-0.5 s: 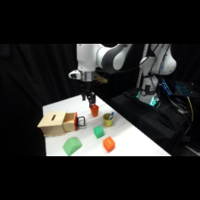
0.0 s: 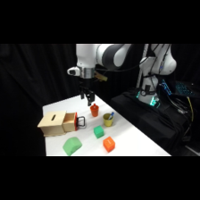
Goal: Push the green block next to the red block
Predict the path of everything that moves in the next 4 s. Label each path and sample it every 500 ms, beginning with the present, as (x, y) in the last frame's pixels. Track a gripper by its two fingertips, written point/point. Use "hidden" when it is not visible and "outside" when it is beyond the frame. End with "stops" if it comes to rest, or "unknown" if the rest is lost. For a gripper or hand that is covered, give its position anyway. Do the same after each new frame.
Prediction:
green block: (99, 132) (99, 132) (99, 132) (99, 132) (102, 136) (105, 141) (108, 145) (108, 144) (107, 143)
red-orange block: (109, 144) (109, 144) (109, 144) (109, 144) (111, 146) (114, 148) stops
robot gripper: (82, 99)/(89, 106) (85, 105)/(92, 113) (88, 112)/(95, 119) (90, 118)/(97, 126) (92, 123)/(100, 131) (94, 128)/(103, 135) (95, 132)/(105, 139) (91, 124)/(101, 132) (89, 118)/(99, 127)

